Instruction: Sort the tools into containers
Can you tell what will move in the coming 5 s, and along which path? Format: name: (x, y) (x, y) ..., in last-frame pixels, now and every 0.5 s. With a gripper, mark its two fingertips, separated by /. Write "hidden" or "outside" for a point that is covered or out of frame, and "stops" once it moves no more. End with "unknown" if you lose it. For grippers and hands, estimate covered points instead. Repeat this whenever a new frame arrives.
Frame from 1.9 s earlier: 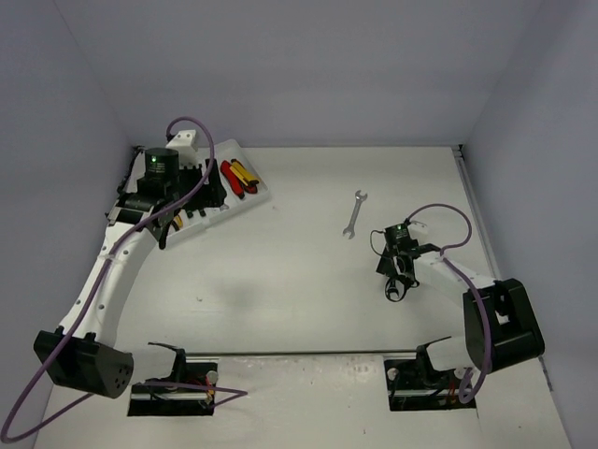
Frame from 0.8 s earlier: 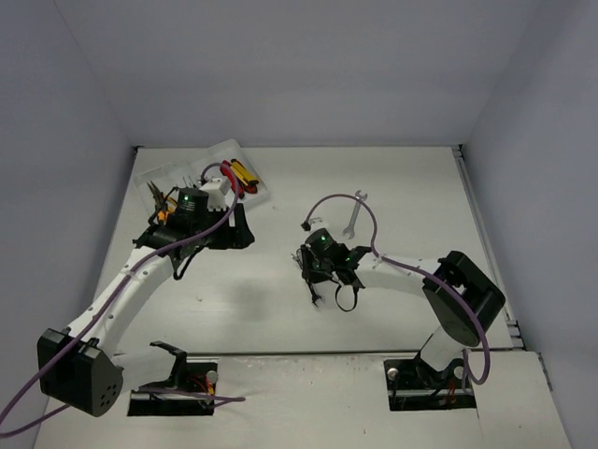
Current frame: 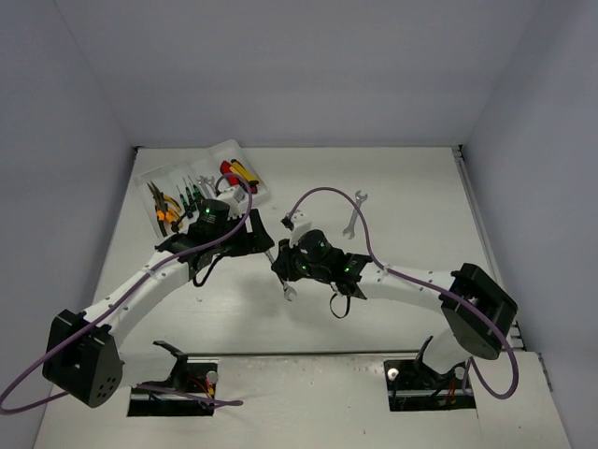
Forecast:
silver open-end wrench: (278, 268) (276, 262) (277, 256) (274, 254) (241, 207) (219, 186) stops
silver open-end wrench: (355, 214) (355, 214) (355, 214) (355, 214) (355, 214) (355, 214) (355, 214) (355, 214) (355, 211) (339, 238) (320, 275)
robot's left gripper: (251, 245)/(273, 242) (261, 241)/(279, 238) (271, 241)/(278, 240) (273, 237)/(276, 237) (238, 191)/(240, 190) (213, 168)/(215, 166) (200, 174)/(215, 165) (181, 185)/(204, 178) (182, 237)/(207, 236) stops
robot's right gripper: (273, 266)/(277, 264) (272, 259)/(276, 257) (274, 253)/(278, 252) (271, 252)/(283, 249) (320, 239)/(340, 237) (343, 249)/(366, 250) (352, 243)/(375, 245) (361, 217)/(379, 222) (351, 210)/(364, 213) (350, 217)/(355, 217) (309, 282)/(313, 280)

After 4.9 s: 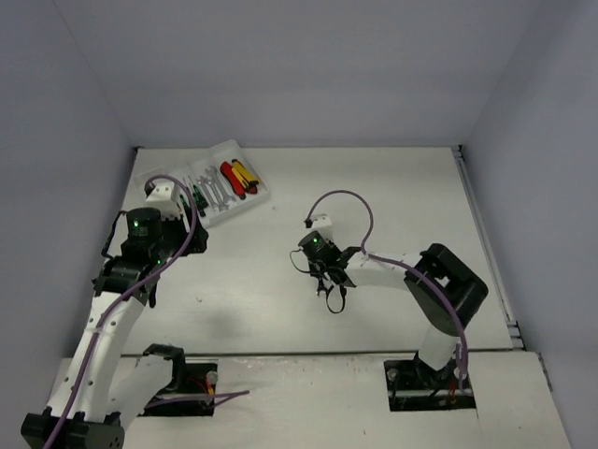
silver open-end wrench: (320, 268) (321, 297) (313, 297) (298, 274) (290, 256) (286, 254) (282, 251) (257, 228) (214, 192) (207, 187) (206, 186)
robot's left gripper: (181, 234)/(206, 232) (183, 235)/(208, 233) (184, 235)/(208, 233) (216, 238)/(237, 236) (254, 237)/(272, 235) (268, 236)/(283, 235) (279, 232)/(282, 232) (250, 209)/(252, 208) (206, 152)/(208, 151) (200, 173)/(211, 166) (170, 161)/(191, 153)
robot's right gripper: (316, 265)/(320, 264) (315, 304)/(323, 301) (311, 301)/(314, 300) (292, 268)/(297, 266) (286, 250)/(290, 248) (281, 250)/(285, 248) (279, 248)/(283, 247) (296, 242)/(321, 235) (321, 252)/(347, 246) (326, 251)/(356, 244) (342, 236)/(379, 230)

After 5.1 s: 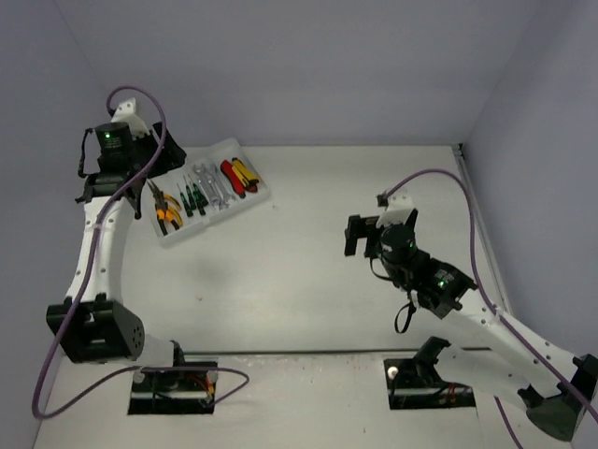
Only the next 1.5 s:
robot's left gripper: (161, 163)/(184, 155) (129, 237)/(162, 231) (140, 267)/(171, 260) (140, 266)/(171, 258)
robot's right gripper: (346, 231)/(385, 226) (387, 221)/(429, 223) (410, 227)/(454, 234) (417, 227)/(461, 236)

